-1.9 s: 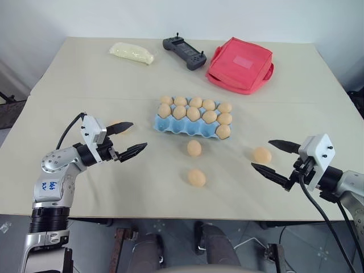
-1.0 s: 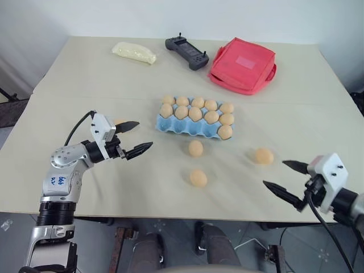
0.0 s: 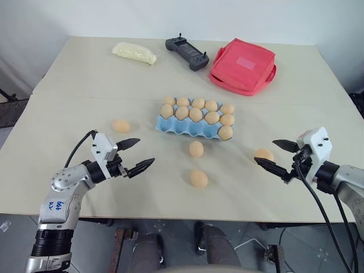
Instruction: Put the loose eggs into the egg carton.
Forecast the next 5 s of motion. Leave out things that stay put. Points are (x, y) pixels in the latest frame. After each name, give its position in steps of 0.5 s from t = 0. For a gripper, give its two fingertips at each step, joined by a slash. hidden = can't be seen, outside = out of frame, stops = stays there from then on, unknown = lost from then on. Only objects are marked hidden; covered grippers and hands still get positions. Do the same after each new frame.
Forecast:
brown egg: (264, 157) (263, 156) (255, 147) (220, 119) (215, 123) (210, 127) (209, 127) (209, 127) (207, 127) stops
brown egg: (199, 179) (198, 179) (198, 179) (197, 179) (197, 179) (198, 180) (198, 178) (197, 178) (196, 178) (194, 181) (193, 115)
left gripper: (140, 139)/(155, 159) (142, 139)/(157, 158) (142, 133)/(158, 152) (143, 131)/(158, 150) (143, 131)/(158, 150) (143, 130)/(158, 150) (138, 135)/(152, 154) (137, 137)/(151, 156) (136, 140)/(150, 159) (133, 140)/(148, 159) (135, 137)/(150, 156)
right gripper: (272, 142)/(254, 158) (269, 144)/(252, 157) (257, 140)/(244, 147) (224, 110)/(211, 122) (227, 112)/(213, 129) (230, 113)/(215, 136) (256, 153)/(246, 177) (223, 160)/(217, 187) (193, 165)/(191, 192) (187, 173)/(186, 188) (192, 107)/(184, 121)

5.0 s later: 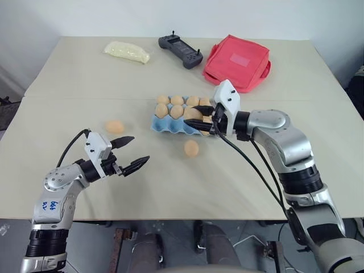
brown egg: (193, 115) (188, 114) (189, 126) stops
left gripper: (135, 137)/(150, 156) (134, 137)/(150, 156) (134, 135)/(150, 154) (131, 137)/(146, 155) (128, 137)/(143, 154) (128, 138)/(143, 156) (126, 139)/(142, 158) (126, 138)/(142, 156) stops
right gripper: (192, 107)/(184, 121) (187, 105)/(178, 117) (191, 101)/(178, 122) (231, 135)/(220, 157) (236, 141)/(224, 162) (207, 137)/(195, 156) (187, 139)/(176, 158) (182, 143)/(181, 146) (188, 134)/(181, 148) (194, 133)/(184, 153) (196, 142)/(185, 160)

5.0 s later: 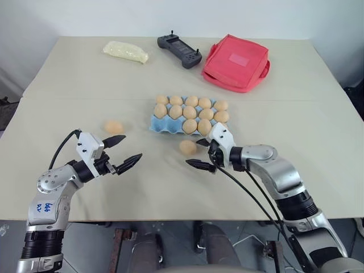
brown egg: (188, 147) (188, 148) (179, 118) (171, 114) (172, 125) stops
brown egg: (114, 127) (114, 127) (112, 128) (109, 129) (112, 129) (112, 129) (115, 127) (114, 127) (114, 126) (122, 120) (158, 111)
left gripper: (126, 136)/(142, 154) (126, 138)/(142, 156) (126, 138)/(143, 156) (126, 138)/(142, 155) (125, 137)/(142, 154) (104, 131)/(126, 145) (84, 132)/(111, 138) (93, 118)/(121, 122) (102, 116)/(126, 121) (116, 113)/(134, 118) (158, 102)/(172, 111)
right gripper: (196, 142)/(185, 160) (184, 140)/(176, 154) (177, 110)/(168, 122) (171, 106)/(161, 116) (179, 105)/(167, 123) (228, 130)/(219, 151) (244, 140)/(238, 163) (245, 136)/(239, 159) (243, 131)/(235, 153) stops

